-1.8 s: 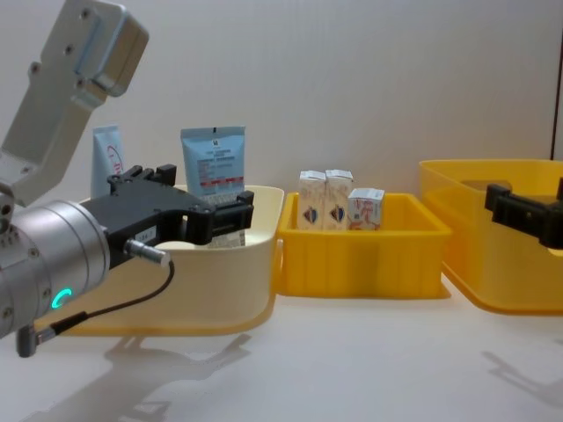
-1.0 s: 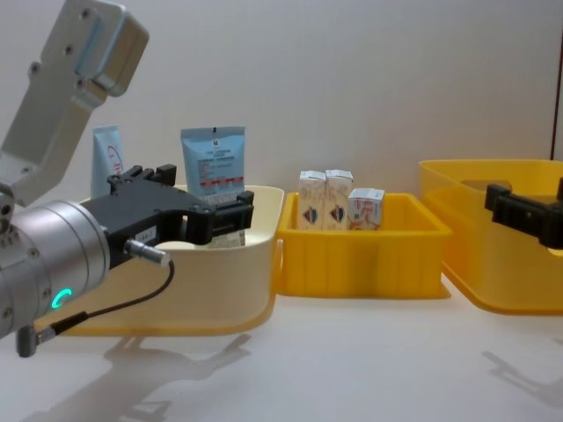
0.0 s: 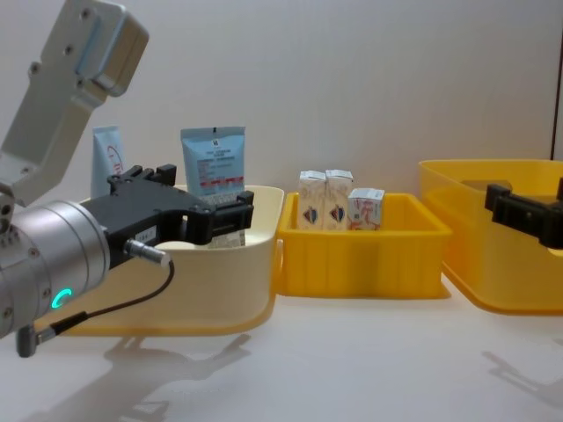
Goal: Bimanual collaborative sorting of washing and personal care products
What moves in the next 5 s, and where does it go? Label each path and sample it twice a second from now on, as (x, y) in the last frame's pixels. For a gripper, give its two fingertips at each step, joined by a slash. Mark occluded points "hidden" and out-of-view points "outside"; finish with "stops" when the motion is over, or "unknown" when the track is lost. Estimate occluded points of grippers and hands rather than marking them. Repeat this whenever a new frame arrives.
right gripper: (493, 198)/(561, 189) (453, 183)/(523, 176) (415, 170)/(486, 165) (387, 168)/(451, 164) (350, 178)/(412, 173) (329, 187)/(391, 181) (330, 193)/(392, 186) (332, 195)/(393, 188) (332, 196)/(393, 189) (332, 197)/(392, 190) (342, 196)/(384, 191)

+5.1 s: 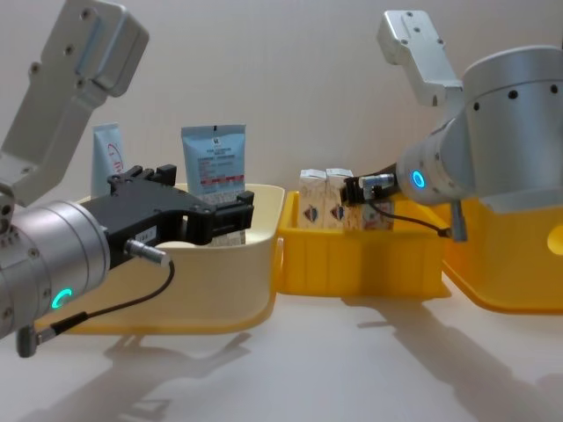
pink patterned soap box: (369, 229) (369, 229) (378, 173) (404, 116) (494, 55) (546, 55) (550, 111) (540, 188) (542, 231) (546, 235) (549, 236)
right gripper: (345, 195)/(382, 191) (345, 195)/(382, 191) (356, 138)/(392, 134) (383, 80)/(419, 77) (475, 23)/(510, 22) (529, 19)/(557, 16) (531, 75)/(561, 70) (511, 139)/(559, 133) (491, 173)/(558, 167) (490, 156)/(559, 149) (500, 108)/(561, 102)

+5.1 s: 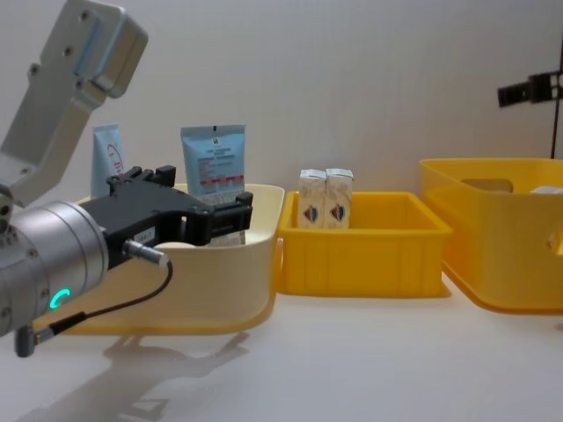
wide blue and white cleanser tube: (216, 209) (216, 209) (216, 209) (216, 209) (216, 209) (218, 209) (229, 208) (230, 208) (230, 208) (230, 208) (230, 164)
left gripper: (167, 175)/(246, 204) (165, 169)/(239, 195) (162, 163)/(232, 186) (178, 162)/(244, 182) (194, 162)/(256, 179) (206, 164)/(262, 178) (232, 170)/(252, 176) (237, 171)/(248, 175) (237, 171)/(248, 175) (237, 171)/(248, 175) (237, 127)/(248, 131)

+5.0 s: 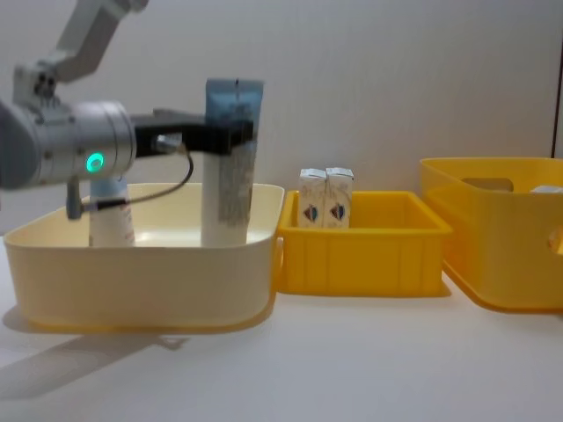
wide blue and white cleanser tube: (230, 164) (257, 61) (290, 10) (304, 5) (305, 5) (303, 7) (292, 8) (289, 9) (288, 11) stops
right gripper: outside outside (483, 0)/(494, 0) (455, 8)/(452, 6) (415, 13)/(405, 11) (371, 16)/(362, 15) (319, 40)/(322, 38) (288, 40)/(293, 37) (266, 40)/(273, 38) (261, 47)/(258, 45) (258, 45)/(252, 44)

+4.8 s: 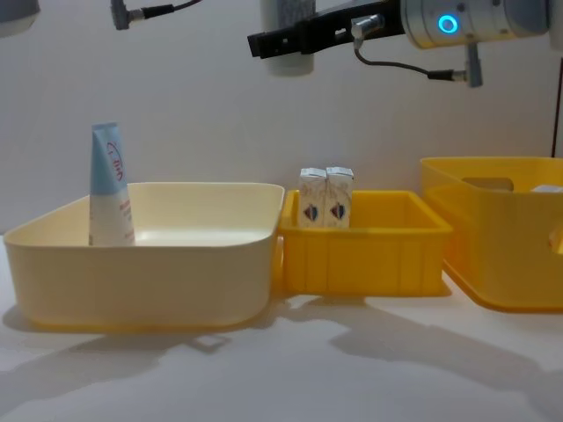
wide blue and white cleanser tube: (288, 13) (284, 14) (282, 14) (281, 14) (281, 14) (281, 14) (286, 13) (320, 10) (402, 8) (487, 13) (546, 37)
right gripper: (259, 47)/(252, 45) (257, 43)/(251, 42) (256, 41)/(251, 40) (256, 40)/(252, 40) (256, 40)/(252, 40) (256, 40)/(252, 40) (261, 39)/(256, 38) (295, 31)/(290, 30) (379, 27)/(373, 26) (466, 39)/(462, 37) (531, 73)/(539, 70)

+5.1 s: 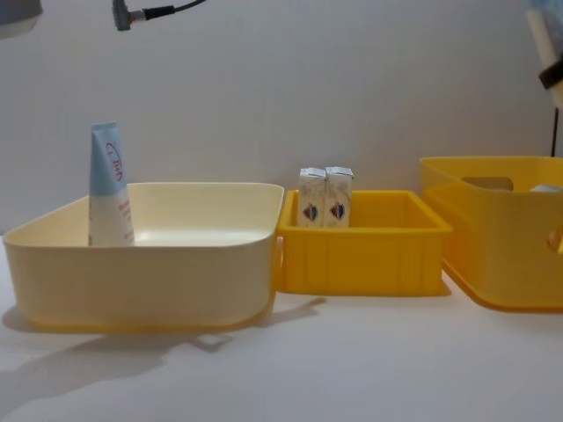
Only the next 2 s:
wide blue and white cleanser tube: (558, 42) (544, 96) (550, 200) (552, 244) (552, 246)
right gripper: (545, 80)/(554, 76) (526, 125)/(541, 118) (497, 139)/(535, 126) (480, 145)/(531, 128) (476, 145)/(529, 127)

